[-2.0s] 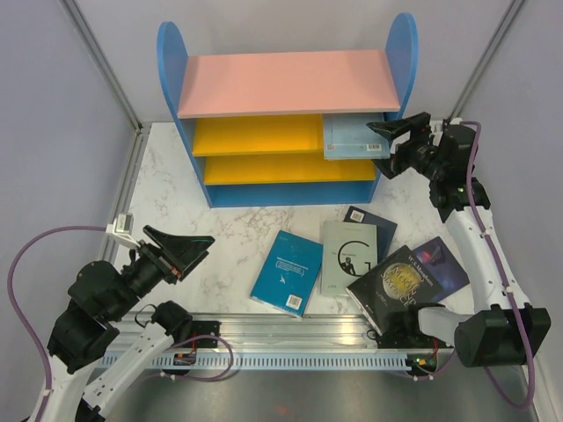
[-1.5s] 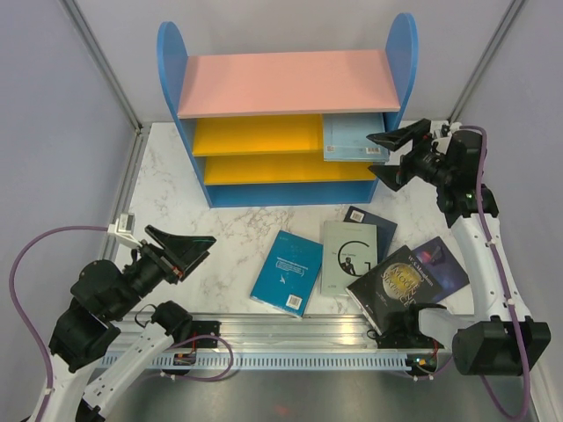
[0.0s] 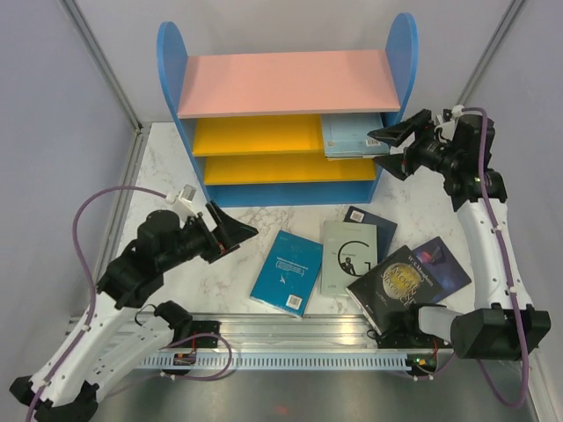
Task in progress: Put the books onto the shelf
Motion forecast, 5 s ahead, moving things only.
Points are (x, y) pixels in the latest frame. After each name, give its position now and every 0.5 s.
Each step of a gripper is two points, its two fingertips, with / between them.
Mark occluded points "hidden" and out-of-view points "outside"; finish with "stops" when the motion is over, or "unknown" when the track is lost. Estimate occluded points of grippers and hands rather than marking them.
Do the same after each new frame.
pale green Gatsby book: (349, 258) (349, 258) (349, 258) (349, 258) (351, 261) (323, 269) (291, 251) (296, 238) (304, 235) (307, 233) (305, 229)
robot's left gripper: (239, 243)/(256, 230) (277, 237)/(295, 228) (307, 233)/(324, 226) (329, 233)/(348, 229) (345, 230)/(346, 230) (309, 239)/(311, 238) (266, 221)/(268, 220) (266, 214)/(267, 212) (274, 209)/(275, 207) (274, 209)/(274, 207) (272, 204)/(272, 202)
robot's right gripper: (371, 134)/(374, 157) (373, 190)/(381, 209) (372, 213)/(382, 232) (371, 220)/(384, 240) (370, 232)/(385, 251) (369, 229)/(385, 247) (360, 241)/(369, 259) (356, 239)/(361, 259) (342, 238)/(347, 257) (339, 231)/(336, 245) (336, 235)/(334, 242)

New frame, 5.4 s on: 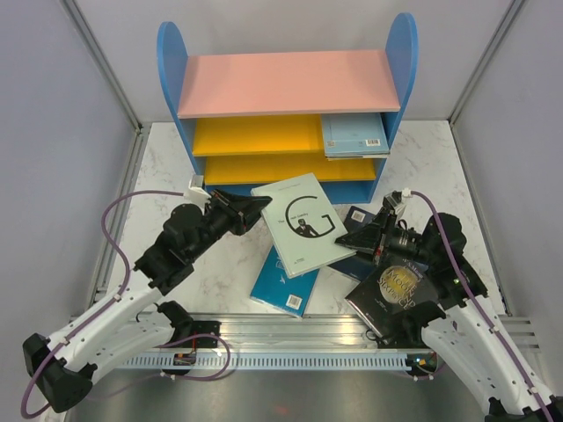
pale green Gatsby book: (304, 225) (304, 222) (301, 203) (297, 169) (317, 150) (338, 131) (358, 113) (359, 117) (356, 123) stops
robot's left gripper: (268, 200)/(268, 198) (269, 199)/(270, 197) (237, 209)/(245, 197) (201, 235)/(209, 224) (186, 247)/(194, 236) (183, 250)/(191, 239) (180, 252)/(188, 241) (180, 253)/(189, 242) (183, 251)/(193, 239) (224, 243)/(248, 233) (239, 250)/(263, 241)
robot's right gripper: (336, 240)/(336, 246) (336, 241)/(336, 243) (333, 221)/(334, 223) (327, 187)/(328, 190) (360, 145)/(360, 149) (381, 132)/(381, 135) (385, 130)/(385, 134) (386, 125)/(384, 144) (388, 137)/(388, 164) (391, 175)/(405, 198) (359, 252)/(375, 272)

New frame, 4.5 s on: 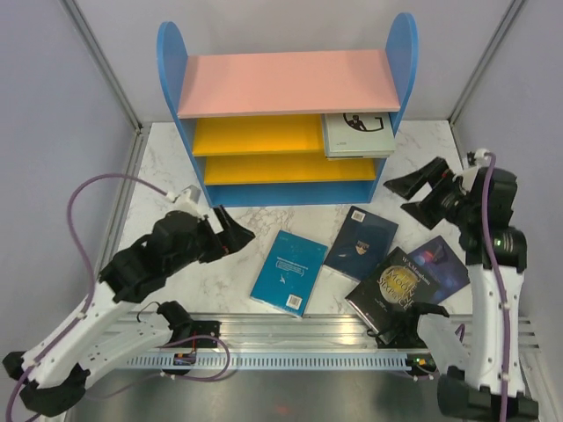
teal book: (288, 273) (288, 273) (288, 273) (294, 271) (301, 276) (308, 276) (294, 268) (269, 260) (260, 250) (253, 239) (250, 241)
robot's left gripper: (227, 244)/(252, 234) (240, 251)/(264, 242) (244, 261)/(266, 253) (261, 267)/(279, 258) (273, 274)/(289, 266) (258, 280)/(274, 271) (260, 270)/(273, 263) (262, 256)/(262, 255) (256, 251)/(257, 249) (246, 235)/(249, 232) (243, 238)/(244, 235)
robot's right gripper: (387, 183)/(401, 204) (357, 252)/(375, 272) (317, 261)/(336, 277) (307, 271)/(323, 289) (289, 278)/(299, 293) (311, 286)/(315, 289) (285, 275)/(288, 278) (273, 271)/(275, 274) (272, 264)/(277, 275) (276, 269)/(280, 281) (274, 260)/(277, 270)

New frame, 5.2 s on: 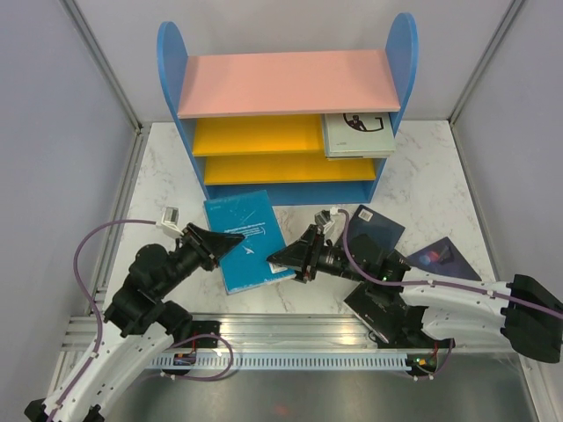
pale green Gatsby book: (356, 123) (356, 123) (356, 123) (356, 123) (356, 123) (356, 123) (355, 121) (354, 116) (349, 108) stops
teal book: (250, 242) (254, 239) (256, 236) (256, 234) (250, 229) (243, 215) (241, 179) (236, 149) (233, 130) (230, 125) (224, 125)
robot's left gripper: (242, 239)/(243, 235) (246, 234)/(247, 231) (247, 233)/(248, 230) (251, 235)/(252, 231) (238, 243)/(251, 231) (193, 238)/(207, 229) (172, 255)/(187, 247) (155, 268)/(166, 259) (154, 269)/(165, 259) (147, 274)/(158, 265) (146, 275)/(156, 266)
robot's right gripper: (266, 259)/(270, 268) (263, 264)/(265, 271) (274, 266)/(276, 271) (284, 267)/(285, 270) (274, 259)/(275, 262) (263, 237)/(265, 240) (258, 196)/(260, 201) (256, 166)/(258, 172) (248, 145)/(250, 151) (243, 145)/(245, 151) (229, 137)/(235, 155)

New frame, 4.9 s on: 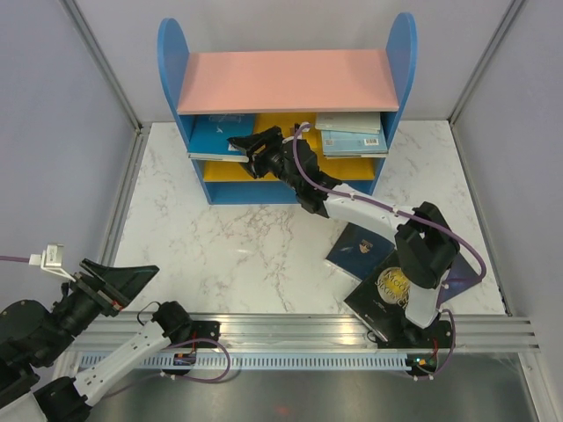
black book with gold moon: (391, 295) (391, 295) (391, 295) (391, 295) (391, 295) (391, 295) (391, 295) (391, 295) (353, 289) (305, 266) (270, 226)
robot's left gripper: (146, 275)/(156, 266) (150, 277)/(162, 268) (202, 257)/(223, 249) (270, 255)/(293, 250) (304, 250)/(328, 248) (326, 296)/(345, 301) (341, 302)/(359, 303) (362, 310)/(368, 308) (346, 307)/(349, 306) (282, 290)/(284, 289) (255, 252)/(257, 251)
robot's right gripper: (230, 139)/(234, 154) (234, 155)/(242, 176) (308, 189)/(322, 205) (367, 228)/(391, 250) (387, 238)/(408, 260) (387, 247)/(409, 269) (386, 246)/(407, 269) (385, 248)/(406, 270) (379, 235)/(399, 258) (350, 231)/(364, 249) (290, 250)/(303, 261)

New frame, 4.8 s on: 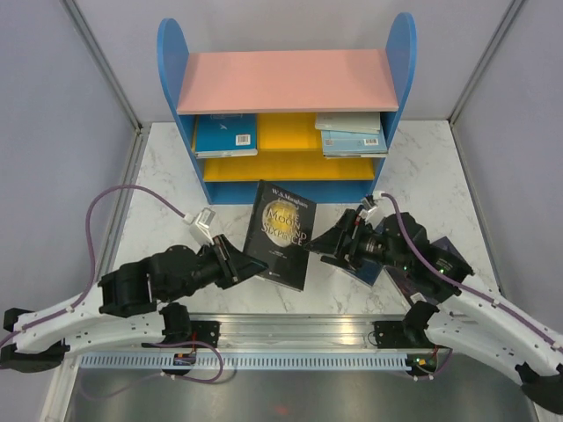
black book with gold moon: (278, 235) (254, 207) (241, 201) (238, 205) (235, 209) (234, 206) (235, 191) (250, 163) (234, 142) (227, 127) (222, 115)
robot's left gripper: (263, 265)/(266, 264) (242, 242)/(244, 241) (233, 237)/(235, 235) (228, 233)/(229, 231) (227, 243)/(230, 236) (212, 253)/(220, 243) (197, 248)/(205, 239) (198, 252)/(208, 243) (197, 252)/(207, 244) (190, 255)/(199, 247) (182, 258)/(189, 250)
robot's right gripper: (307, 245)/(321, 257) (275, 240)/(287, 254) (262, 229)/(269, 242) (259, 231)/(261, 235) (259, 230)/(260, 233) (259, 232)/(261, 235) (260, 213)/(261, 216) (271, 182)/(273, 186) (256, 159)/(258, 163) (242, 146)/(244, 149) (236, 136)/(237, 140)

